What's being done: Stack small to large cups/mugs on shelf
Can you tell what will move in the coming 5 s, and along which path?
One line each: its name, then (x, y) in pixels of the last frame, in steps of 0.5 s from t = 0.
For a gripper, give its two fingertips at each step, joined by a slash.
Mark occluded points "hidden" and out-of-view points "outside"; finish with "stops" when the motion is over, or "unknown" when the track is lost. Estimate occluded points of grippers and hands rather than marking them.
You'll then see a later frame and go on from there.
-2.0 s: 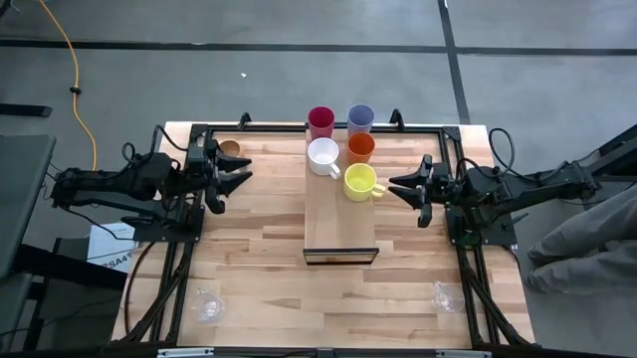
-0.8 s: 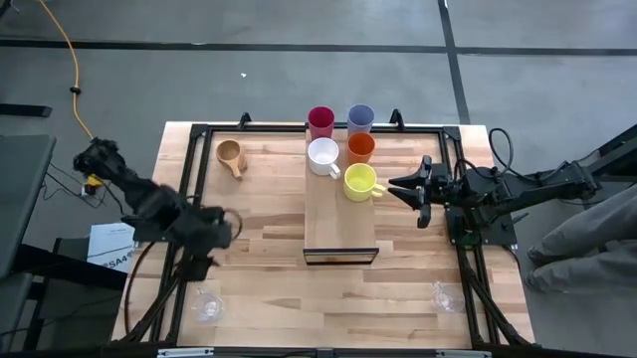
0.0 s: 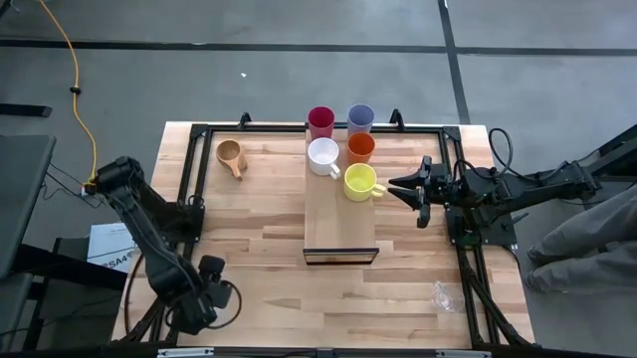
clear plastic mug: hidden hidden hidden hidden (231, 261) (259, 220) (276, 195) (284, 195) (303, 195) hidden hidden
robot's left gripper: (214, 293)/(207, 309) (214, 290)/(209, 306) (210, 290)/(207, 301) (211, 294)/(211, 294) (233, 235)/(233, 235) (258, 173)/(258, 173) (273, 187)/(273, 187) (277, 185)/(277, 185) (295, 190)/(295, 190) (305, 183)/(305, 183) (303, 179)/(304, 180)

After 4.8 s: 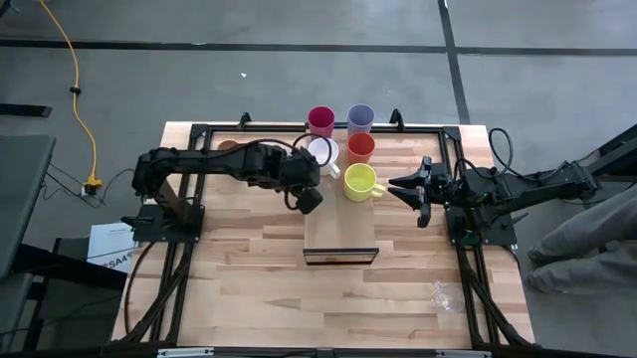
clear plastic mug: hidden hidden hidden (309, 193) (309, 193) (313, 192) (320, 190) stops
robot's left gripper: (304, 181)/(304, 181) (302, 174)/(304, 177) (312, 172)/(317, 178) (311, 169)/(315, 176) (280, 187)/(281, 187) (295, 189)/(295, 189) (306, 191)/(306, 191) (297, 190)/(297, 190) (266, 171)/(266, 171) (248, 170)/(248, 172) (248, 167)/(248, 172)

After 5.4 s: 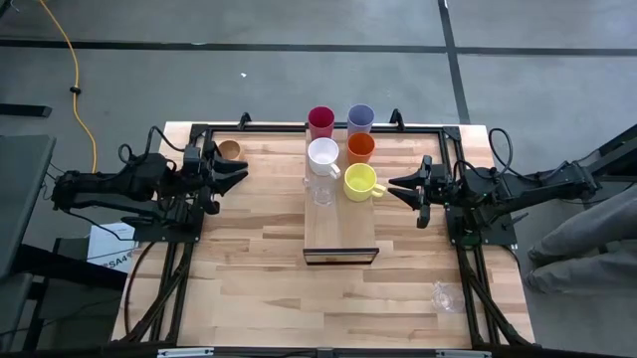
wooden cup with handle: (231, 157) (231, 157) (231, 157) (231, 157) (231, 157) (233, 155) (234, 153) (242, 128) (256, 151) (271, 197) (274, 200)
robot's left gripper: (248, 165)/(248, 172) (248, 163)/(248, 173) (242, 147)/(250, 151) (240, 150)/(251, 152) (235, 153)/(246, 155) (241, 157)/(250, 159) (243, 157)/(244, 157) (251, 111)/(252, 111) (255, 146)/(255, 147) (275, 209)/(275, 210) (275, 210)/(275, 212)

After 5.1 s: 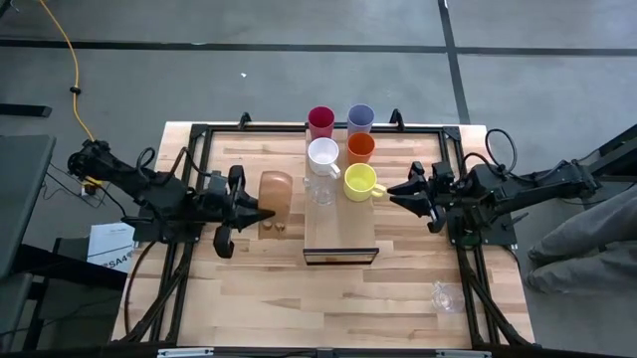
wooden cup with handle: (275, 201) (291, 206) hidden hidden hidden hidden (321, 225) stops
robot's left gripper: (275, 211)/(275, 212) (292, 219)/(292, 220) (305, 236)/(305, 237) (316, 236)/(316, 237) (317, 234)/(316, 238) (320, 231)/(317, 241) (326, 221)/(322, 235) (313, 177)/(312, 192) (260, 163)/(258, 175) (247, 166)/(245, 177) (247, 165)/(245, 175)
robot's right gripper: (390, 198)/(388, 192) (391, 198)/(388, 192) (389, 200)/(387, 194) (389, 199)/(387, 193) (389, 199)/(387, 193) (389, 199)/(387, 193) (389, 199)/(387, 193) (389, 200)/(387, 194) (388, 186)/(388, 180) (392, 171)/(393, 165) (392, 173)/(393, 166)

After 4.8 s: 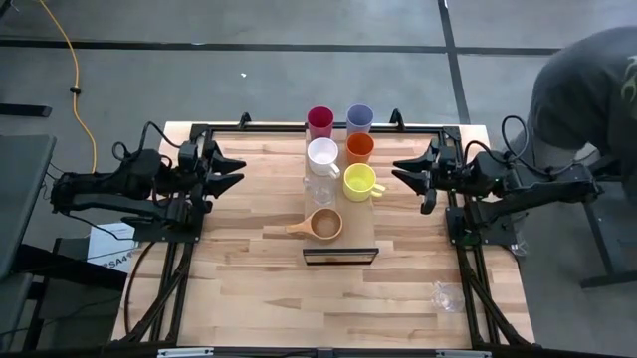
clear plastic mug: (447, 296) (447, 296) (447, 296) (447, 296) hidden hidden (435, 271) (408, 211) (386, 179) (376, 178) (376, 189)
robot's left gripper: (246, 164)/(245, 175) (247, 165)/(245, 175) (247, 164)/(245, 175) (246, 161)/(245, 171) (246, 161)/(245, 171) (246, 161)/(245, 171) (246, 161)/(245, 171) (246, 161)/(245, 171) (250, 168)/(249, 174) (261, 163)/(261, 163) (258, 162)/(258, 162)
robot's right gripper: (392, 171)/(393, 164) (391, 180)/(392, 170) (426, 262)/(427, 250) (454, 293)/(458, 279) (451, 293)/(456, 279) (451, 289)/(453, 282) (451, 274)/(451, 274) (415, 203)/(415, 203) (388, 168)/(388, 168) (381, 170)/(381, 170) (382, 176)/(382, 176)

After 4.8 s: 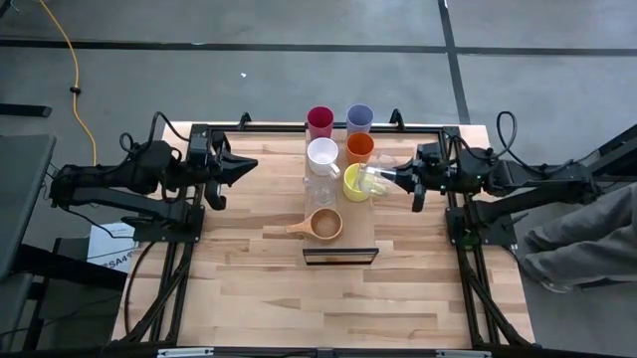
clear plastic mug: (375, 179) (376, 205) (367, 221) stops
robot's left gripper: (258, 162)/(258, 162) (258, 161)/(258, 161) (258, 161)/(258, 161) (258, 160)/(258, 160) (258, 160)/(258, 160) (258, 161)/(258, 161) (258, 161)/(258, 161) (258, 161)/(258, 161) (258, 163)/(258, 163) (258, 166)/(258, 166) (242, 179)/(242, 179)
robot's right gripper: (381, 172)/(381, 172) (388, 194)/(388, 194) (381, 213)/(381, 213) (378, 217)/(378, 217) (377, 215)/(379, 212) (365, 210)/(369, 206) (370, 207)/(372, 202) (398, 211)/(398, 209) (395, 170)/(395, 170) stops

